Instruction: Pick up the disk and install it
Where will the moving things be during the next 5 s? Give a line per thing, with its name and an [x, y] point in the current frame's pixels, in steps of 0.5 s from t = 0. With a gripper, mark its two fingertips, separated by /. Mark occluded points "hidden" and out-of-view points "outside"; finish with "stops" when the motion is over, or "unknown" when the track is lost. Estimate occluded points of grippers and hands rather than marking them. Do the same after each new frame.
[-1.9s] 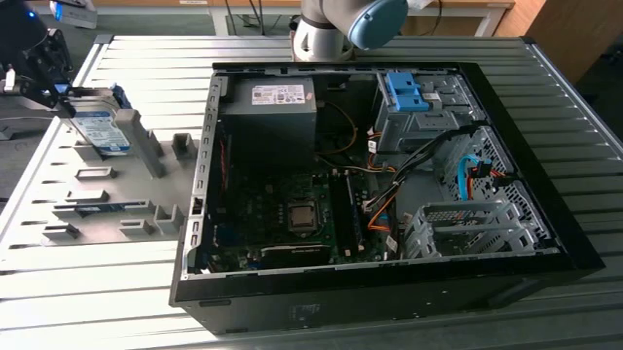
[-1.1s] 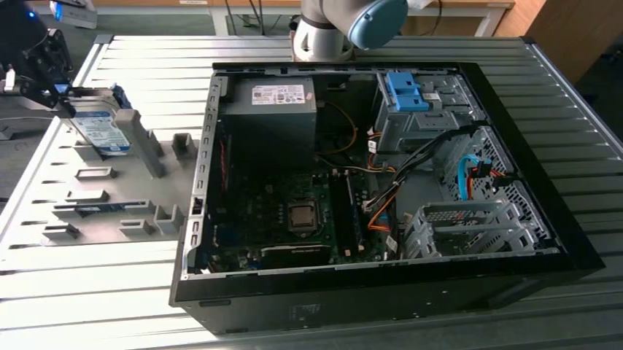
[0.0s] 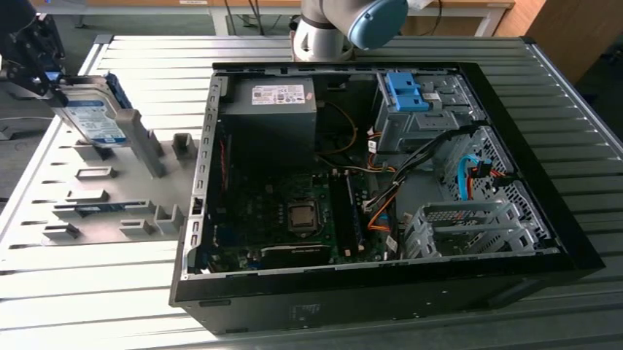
hard disk in blue caddy: [98, 110] [97, 108] [96, 107] [96, 105] [95, 105] [94, 104] [93, 103] [93, 102] [91, 99] [88, 95] [83, 89]
black robot gripper: [63, 104]/[67, 93] [62, 102]/[66, 92] [61, 101]/[65, 90] [60, 100]/[64, 89] [59, 98]/[63, 87] [58, 97]/[62, 86] [57, 96]/[61, 86] [56, 95]/[60, 85] [54, 92]/[58, 82] [50, 88]/[54, 77] [45, 81]/[49, 70]

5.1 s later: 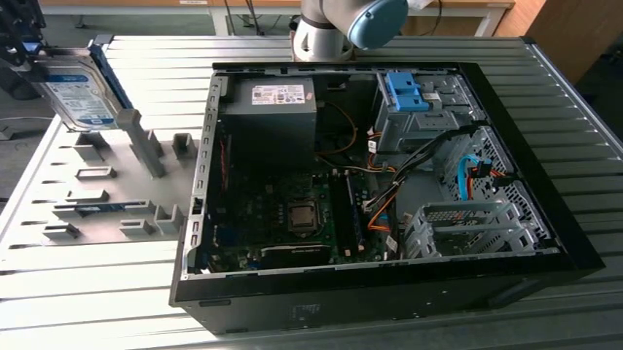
hard disk in blue caddy: [82, 87] [78, 81] [74, 77] [73, 74] [71, 71] [69, 68] [67, 65] [65, 63] [63, 60] [60, 56] [56, 50]
black robot gripper: [44, 80]/[48, 69] [38, 73]/[43, 62] [34, 68]/[39, 57] [31, 65]/[36, 54] [28, 61]/[34, 51] [25, 58]/[31, 48] [23, 55]/[29, 44] [21, 52]/[27, 41] [18, 49]/[24, 38] [15, 45]/[21, 34] [10, 37]/[15, 27]

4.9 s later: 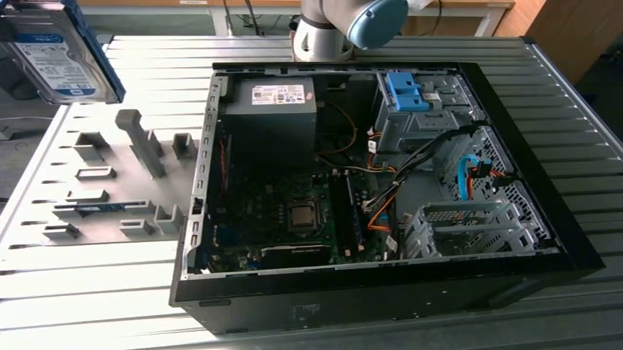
hard disk in blue caddy: [56, 52] [52, 44] [49, 39] [47, 36] [45, 34] [43, 30] [40, 26] [38, 21] [35, 17] [32, 13] [28, 9]
black robot gripper: [11, 39]/[17, 28] [5, 31]/[11, 20] [1, 26]/[8, 16] outside outside outside outside outside outside outside outside

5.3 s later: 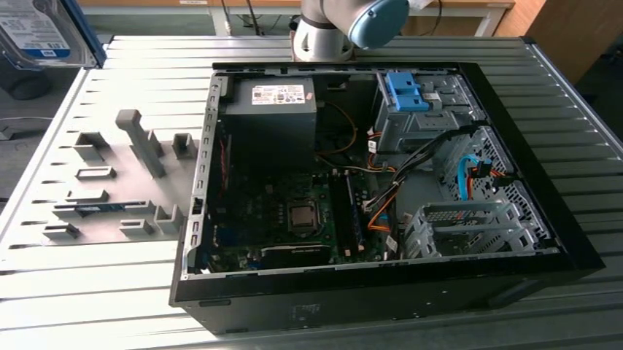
hard disk in blue caddy: [26, 6] [20, 1] [14, 3] [13, 6] [13, 5] [20, 5] [28, 5] [32, 5] [37, 5] [41, 5] [46, 5]

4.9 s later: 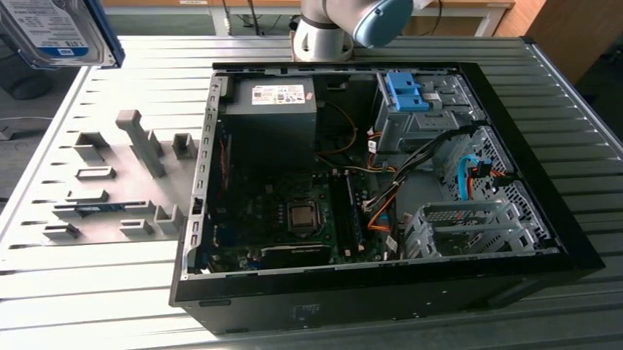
hard disk in blue caddy: [45, 5] [51, 5] [56, 5] [60, 5] [64, 5] [68, 5] [72, 5] [76, 5] [80, 5] [84, 5] [88, 5]

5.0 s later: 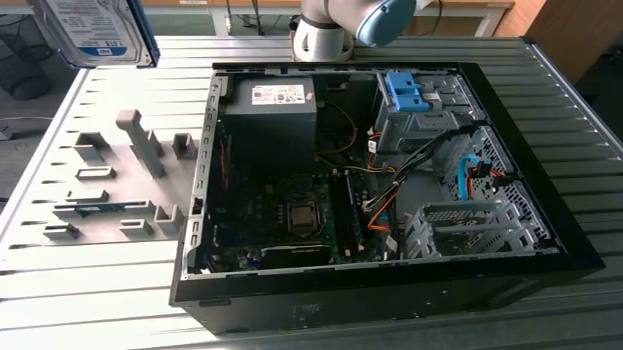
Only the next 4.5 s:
hard disk in blue caddy: [88, 5] [91, 5] [95, 5] [102, 5] [115, 5] [131, 4] [150, 4] [163, 4] [175, 4] [188, 4]

